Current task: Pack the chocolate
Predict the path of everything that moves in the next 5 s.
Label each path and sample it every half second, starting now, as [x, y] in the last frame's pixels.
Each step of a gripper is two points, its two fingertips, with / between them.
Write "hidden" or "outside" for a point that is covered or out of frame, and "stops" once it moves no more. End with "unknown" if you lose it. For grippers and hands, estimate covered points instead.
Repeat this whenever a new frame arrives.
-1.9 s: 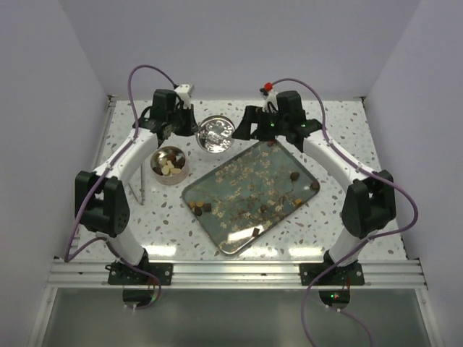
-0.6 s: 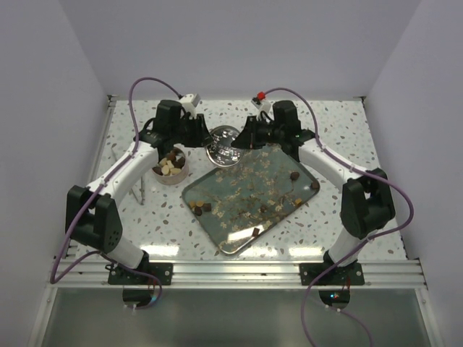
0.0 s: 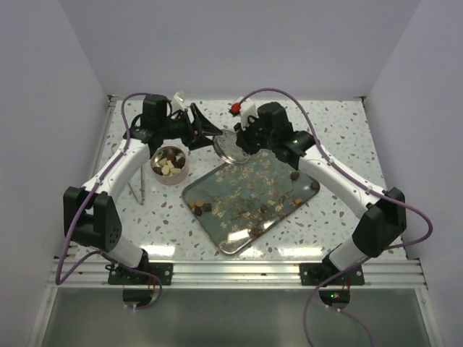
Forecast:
round tin lid with pink printed top: [232, 146] [228, 150] hidden hidden [221, 149] [210, 141] [197, 135] [193, 135] [190, 135] [185, 139] [179, 150]
robot's left gripper: [213, 142]/[222, 132] [215, 152]/[220, 135] [216, 150]/[219, 140] [218, 148]/[219, 143] [215, 145]/[214, 142] [203, 132]/[203, 130] [191, 132]/[191, 130] [186, 127]/[186, 126] [181, 130]/[181, 128] [175, 136]/[176, 133] [167, 152]/[171, 148]
robot's right gripper: [237, 142]/[239, 140] [232, 145]/[234, 142] [224, 150]/[225, 147] [223, 160]/[227, 148] [238, 163]/[247, 143] [250, 130]/[269, 120] [217, 122]/[224, 126] [209, 128]/[213, 133] [204, 136]/[206, 138] [199, 139]/[201, 141] [194, 151]/[195, 153]

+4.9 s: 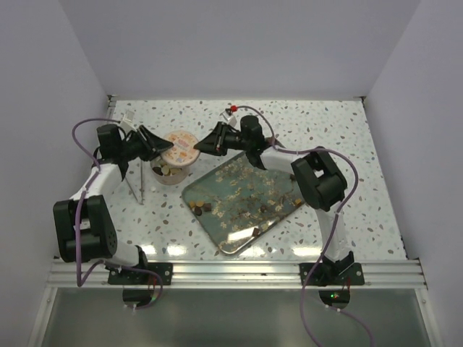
round tin lid with pink printed top: [180, 148] [175, 157] [171, 158] [171, 157] [171, 157] [171, 158] stops
robot's left gripper: [169, 148]/[172, 144] [161, 158]/[167, 154] [151, 163]/[160, 158] [147, 164]/[156, 160] [139, 160]/[151, 155] [144, 168]/[156, 163] [148, 167]/[160, 161] [151, 165]/[162, 159] stops
robot's right gripper: [195, 148]/[196, 149] [189, 157]/[191, 159] [185, 157]/[187, 158] [184, 153]/[186, 154] [184, 153]/[186, 155] [183, 155]/[185, 156] [184, 156]/[187, 157] [187, 158]/[189, 159] [190, 163]/[195, 164] stops

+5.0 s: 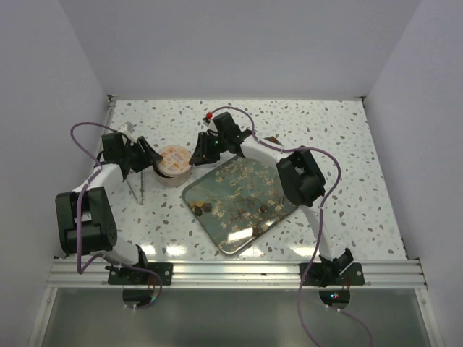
robot's left gripper: [153, 163]/[162, 158] [154, 163]/[161, 159] [155, 162]/[161, 159] [155, 162]/[161, 158] [155, 162]/[161, 158] [157, 158]/[164, 156] [158, 157]/[165, 155] [149, 157]/[170, 151] [110, 114]/[133, 105] [108, 118]/[132, 109] [108, 121]/[132, 111]
robot's right gripper: [191, 164]/[195, 165] [188, 167]/[193, 167] [187, 167]/[192, 168] [187, 166]/[192, 167] [188, 162]/[195, 163] [190, 161]/[198, 160] [190, 161]/[198, 160] [188, 160]/[204, 157] [247, 125]/[265, 126] [297, 128]/[318, 132] [297, 129]/[318, 132]

